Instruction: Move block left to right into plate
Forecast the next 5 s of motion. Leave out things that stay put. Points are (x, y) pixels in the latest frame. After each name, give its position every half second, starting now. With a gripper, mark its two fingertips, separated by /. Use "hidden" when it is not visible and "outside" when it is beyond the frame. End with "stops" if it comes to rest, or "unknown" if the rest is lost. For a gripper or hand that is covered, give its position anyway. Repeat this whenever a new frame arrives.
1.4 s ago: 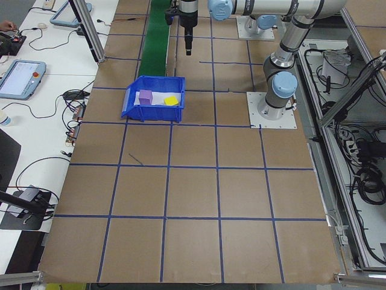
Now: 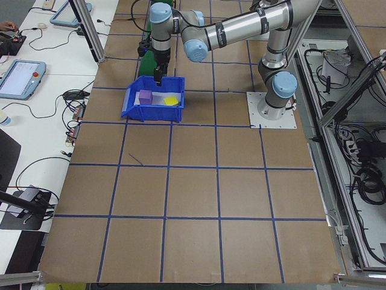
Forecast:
purple block: (145, 97) (145, 97) (145, 97) (145, 97) (145, 97) (145, 97) (145, 98) (144, 78) (143, 56) (144, 54) (146, 60)
robot's left gripper: (160, 83)/(166, 72) (157, 91)/(163, 79) (149, 95)/(155, 83) (143, 97)/(147, 84) (142, 98)/(144, 85) (142, 102)/(144, 89) (145, 101)/(145, 98) (137, 86)/(138, 83) (140, 53)/(141, 49) (145, 63)/(147, 54) (147, 69)/(148, 57)

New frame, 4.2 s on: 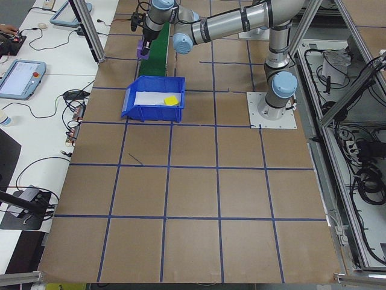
purple block: (143, 50) (145, 56) (146, 62) (147, 63) (148, 59) (149, 55) (149, 51) (150, 47) (150, 44) (151, 41) (152, 38)
robot's left gripper: (143, 52)/(144, 49) (146, 67)/(148, 55) (147, 70)/(148, 57) (143, 67)/(146, 55) (143, 79)/(147, 67) (150, 98)/(152, 85) (154, 98)/(151, 85) (159, 93)/(153, 80) (170, 99)/(163, 87) (173, 102)/(167, 92) (174, 104)/(167, 94)
robot's right gripper: outside outside outside (181, 8)/outside (175, 12)/(177, 4) (165, 5)/outside (161, 2)/outside (162, 4)/(163, 0) (162, 5)/(164, 2) stops

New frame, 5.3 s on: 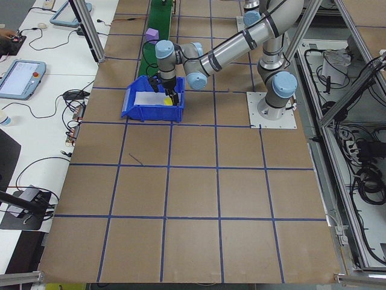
purple block: (152, 36) (152, 33) (153, 30) (154, 27) (154, 24) (155, 21) (155, 18) hidden hidden hidden hidden
yellow block: (171, 101) (171, 101) (168, 99) (163, 94) (159, 72) (157, 51) (156, 55) (156, 57) (155, 57) (155, 55) (155, 51)
robot's left gripper: (174, 105)/(168, 95) (174, 105)/(169, 98) (173, 105)/(169, 99) (169, 100)/(164, 92) (159, 75)/(155, 67) (161, 49)/(159, 40) (159, 55)/(159, 46) (157, 62)/(156, 50) (153, 60)/(153, 47) (157, 56)/(155, 42) (186, 55)/(182, 42)
robot's right gripper: (164, 6)/(165, 3) (162, 5)/(164, 3) (160, 5)/(161, 2) (160, 5)/(161, 2) (160, 5)/(161, 2) (160, 5)/(161, 2) (159, 4)/(161, 1) (156, 4)/(159, 1) (156, 7)/(158, 4) (153, 8)/(157, 5) (152, 10)/(156, 7)

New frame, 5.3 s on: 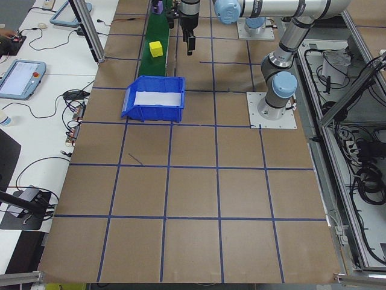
yellow block: (156, 49) (156, 47) (156, 44) (157, 39) (158, 35) (158, 32) (159, 28) (159, 25) (160, 22) (160, 19) (160, 16)
robot's left gripper: (189, 54)/(185, 42) (188, 54)/(184, 41) (188, 56)/(183, 45) (191, 59)/(187, 48) (193, 59)/(189, 49) stops
robot's right gripper: (156, 13)/(159, 10) (158, 10)/(160, 7) outside outside outside outside outside outside outside (160, 2)/outside (158, 5)/(158, 2)

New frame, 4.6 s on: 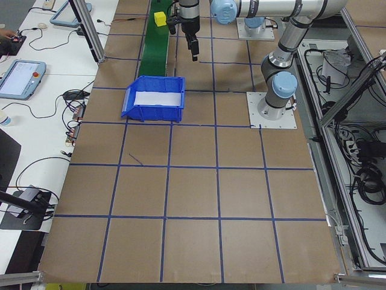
yellow block: (160, 19) (160, 16) (161, 12) (161, 8) (162, 4) (162, 1) hidden hidden hidden hidden hidden
robot's right gripper: (159, 3)/outside (158, 5)/(158, 2) (158, 10)/(158, 8) (162, 15)/(161, 12) (163, 14)/(163, 12) (166, 1)/outside outside outside outside stops

